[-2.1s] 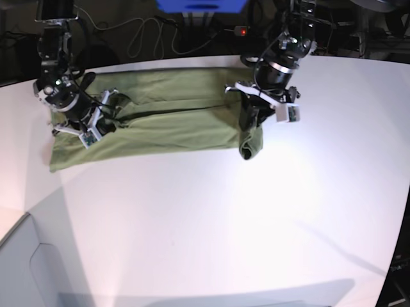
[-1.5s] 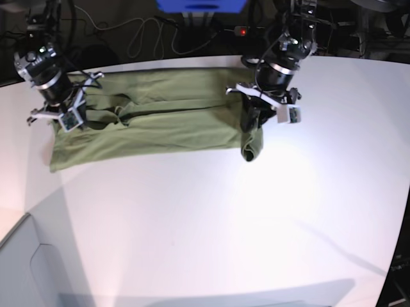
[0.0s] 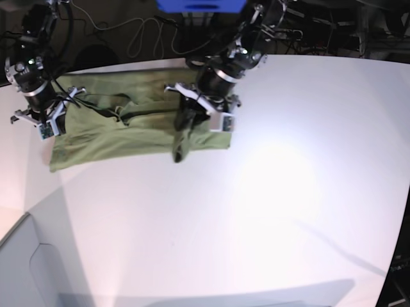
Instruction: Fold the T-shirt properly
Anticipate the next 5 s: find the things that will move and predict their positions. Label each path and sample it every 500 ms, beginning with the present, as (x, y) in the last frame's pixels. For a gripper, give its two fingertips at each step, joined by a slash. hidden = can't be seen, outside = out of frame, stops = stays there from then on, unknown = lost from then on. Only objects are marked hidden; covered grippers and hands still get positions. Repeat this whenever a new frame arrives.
green T-shirt: (142, 115) (137, 115) (136, 115) (133, 114) (133, 114) (133, 114) (133, 114) (133, 114) (133, 114) (134, 114) (136, 114)
robot's left gripper: (197, 131)/(194, 131) (171, 131)/(168, 130) (168, 136)/(165, 136) (156, 136)/(151, 135) (166, 143)/(150, 138) (160, 113)/(145, 107) (144, 103)/(130, 96) (135, 112)/(121, 103) (236, 139)/(220, 136) (267, 125)/(253, 127) (263, 126)/(249, 128)
robot's right gripper: (57, 136)/(56, 137) (57, 132)/(56, 132) (57, 133)/(56, 133) (57, 133)/(56, 133) (54, 138)/(46, 141) (55, 151)/(31, 157) (47, 149)/(23, 153) (50, 148)/(22, 151) (60, 133)/(33, 134) (66, 124)/(39, 126) (67, 123)/(66, 123)

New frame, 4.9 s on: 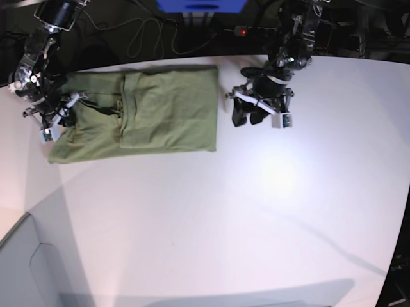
green T-shirt: (136, 114) (135, 114) (152, 114) (169, 111) (171, 111) (172, 111) (172, 111) (172, 111) (171, 110) (174, 108) (179, 106)
robot's left gripper: (264, 126)/(249, 128) (254, 129)/(240, 132) (235, 133)/(221, 134) (236, 132)/(222, 133) (236, 132)/(222, 133) (237, 132)/(222, 133) (245, 122)/(230, 122) (273, 116)/(259, 118) (280, 116)/(266, 118) (289, 120)/(275, 123) (297, 121)/(283, 125)
robot's right gripper: (68, 123)/(66, 123) (60, 134)/(59, 134) (108, 140)/(107, 141) (175, 125)/(173, 126) (186, 128)/(185, 130) (187, 116)/(174, 133) (155, 136)/(136, 153) (152, 135)/(141, 145) (166, 112)/(165, 113) (200, 79)/(199, 81) (217, 71)/(214, 77)

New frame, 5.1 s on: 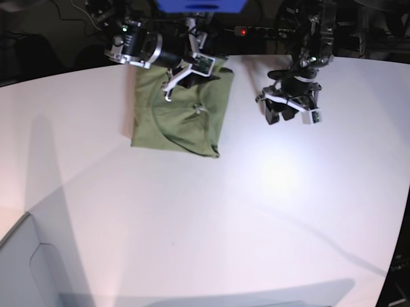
green T-shirt: (180, 106) (180, 106) (180, 106) (180, 106) (180, 105) (180, 105) (185, 107) (192, 110) (194, 110) (203, 112) (214, 114)
robot's left gripper: (296, 121)/(283, 125) (304, 120)/(290, 124) (270, 122)/(254, 123) (229, 98)/(209, 96) (218, 87)/(200, 84) (204, 86)/(200, 86) (213, 97)/(211, 97) (234, 102)/(232, 101) (235, 103)/(234, 103) (252, 112)/(250, 111) (265, 113)/(264, 113)
robot's right gripper: (221, 67)/(214, 81) (205, 95)/(189, 118) (172, 123)/(154, 140) (133, 137)/(109, 153) (134, 133)/(110, 148) (134, 130)/(110, 145) (135, 129)/(111, 145) (144, 119)/(119, 135) (174, 100)/(174, 100) (177, 92)/(176, 92) (191, 90)/(190, 91)

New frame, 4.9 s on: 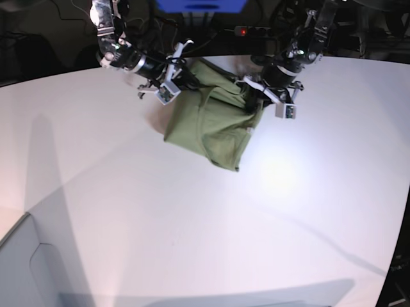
green T-shirt: (214, 114) (216, 114) (215, 114) (215, 114) (215, 114) (207, 114) (187, 115) (167, 119) (148, 129) stops
robot's left gripper: (263, 114)/(262, 114) (277, 115)/(265, 115) (301, 122)/(286, 123) (300, 128)/(285, 130) (281, 130)/(257, 131) (283, 127)/(261, 129) (265, 139)/(263, 139) (200, 160)/(198, 158) (164, 177)/(162, 175) (162, 190)/(149, 173) (265, 212)/(245, 204)
robot's right gripper: (189, 89)/(189, 90) (191, 90)/(190, 91) (188, 91)/(187, 92) (187, 104)/(186, 105) (182, 108)/(181, 108) (182, 109)/(181, 109) (138, 129)/(137, 129) (82, 129)/(81, 129) (64, 121)/(63, 122) (69, 120)/(68, 120) (105, 121)/(104, 121)

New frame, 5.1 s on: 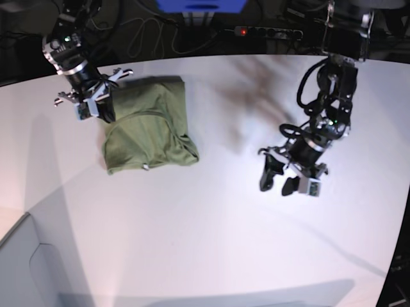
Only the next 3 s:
robot's left gripper: (291, 199)/(272, 195) (331, 163)/(313, 164) (328, 153)/(311, 153) (325, 131)/(308, 131) (345, 105)/(337, 106) (341, 24)/(341, 24) (301, 17)/(301, 17)
robot's right gripper: (105, 123)/(104, 123) (113, 108)/(112, 109) (150, 110)/(149, 110) (162, 99)/(161, 99) (120, 91)/(119, 91) (134, 20)/(133, 21) (141, 13)/(140, 13)

